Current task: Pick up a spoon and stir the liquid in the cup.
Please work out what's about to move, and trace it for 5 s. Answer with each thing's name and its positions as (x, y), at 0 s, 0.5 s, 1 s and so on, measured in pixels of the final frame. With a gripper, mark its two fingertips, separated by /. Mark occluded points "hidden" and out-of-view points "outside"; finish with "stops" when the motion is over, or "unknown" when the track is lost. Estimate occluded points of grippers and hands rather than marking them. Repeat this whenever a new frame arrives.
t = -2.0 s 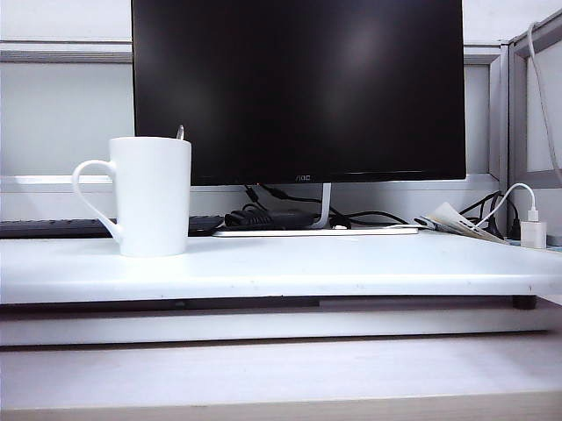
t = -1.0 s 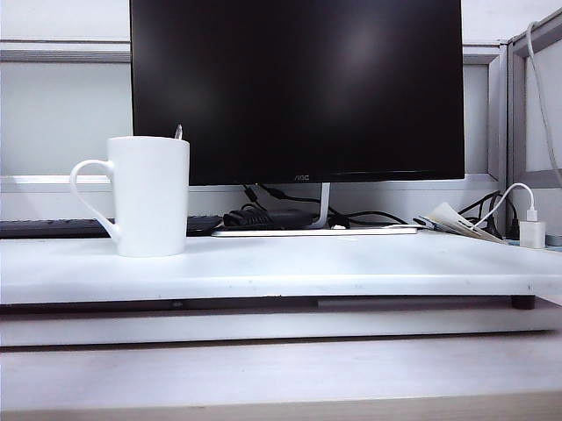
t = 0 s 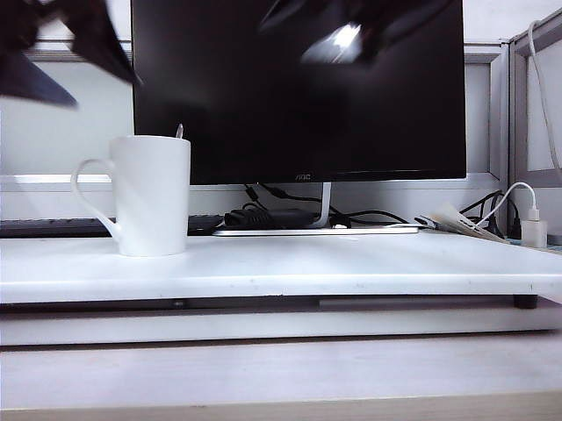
metal spoon: (165, 187) (165, 187) (165, 187) (165, 187) (164, 187) (161, 184) (156, 152) (157, 161) (155, 174) (159, 180) (151, 173)
robot's left gripper: (76, 104)/(136, 83) (93, 122)/(155, 107) (87, 127)/(150, 112) (79, 143)/(143, 129) (80, 141)/(144, 127) (80, 141)/(144, 127) (80, 141)/(144, 127) (58, 103)/(123, 99) (51, 87)/(117, 82) stops
robot's right gripper: (262, 15)/(303, 51) (171, 59)/(211, 92) (157, 93)/(196, 119) (137, 125)/(179, 147) (150, 122)/(167, 130) (156, 124)/(159, 126) (152, 77)/(154, 79) (145, 97)/(148, 98) (137, 113)/(139, 114) (142, 112)/(145, 112) (139, 118)/(142, 118)

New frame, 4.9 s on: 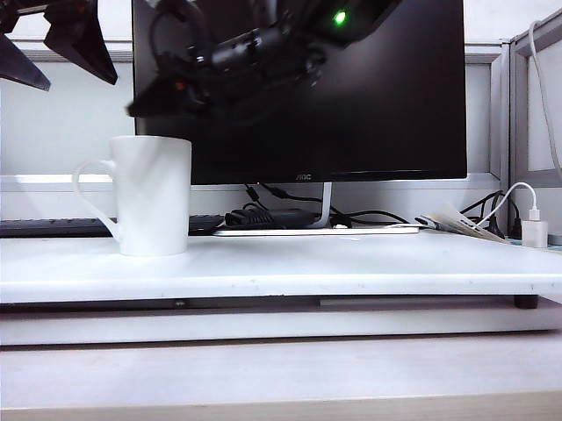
metal spoon: (147, 172) (165, 174) (159, 174) (167, 178) (145, 147) (162, 158) (164, 169) (173, 185) (159, 154) (175, 180) (175, 171)
white mug: (142, 196) (142, 196) (142, 196) (142, 196) (142, 196) (143, 196) (143, 196) (143, 196) (149, 196) (152, 196) (155, 196)
robot's right gripper: (121, 106)/(123, 107) (154, 115)/(156, 115) (125, 85)/(128, 86) (159, 117)/(161, 117) (131, 80)/(133, 81) (170, 126)/(172, 127) (138, 89)/(140, 90) (170, 129)/(173, 129) (143, 86)/(146, 86) (170, 127)/(173, 127) (159, 104)/(161, 104)

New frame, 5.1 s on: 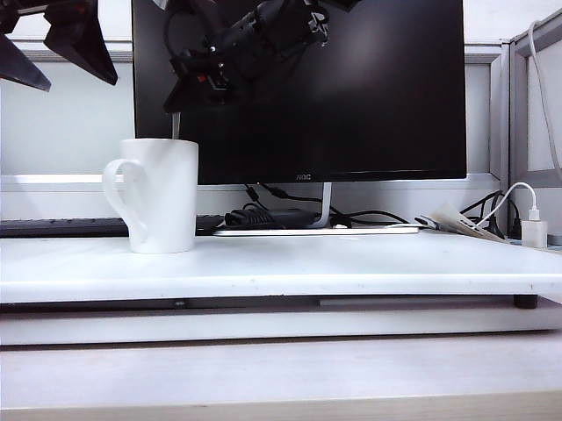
metal spoon: (174, 168) (183, 171) (172, 181) (145, 184) stops
robot's left gripper: (51, 89)/(116, 84) (49, 92)/(115, 88) (48, 93)/(114, 89) outside outside outside outside/(1, 90) outside outside outside outside
robot's right gripper: (158, 105)/(162, 105) (148, 106)/(176, 107) (150, 89)/(190, 96) outside outside outside (538, 50)/outside (556, 186)/(559, 187) outside outside outside

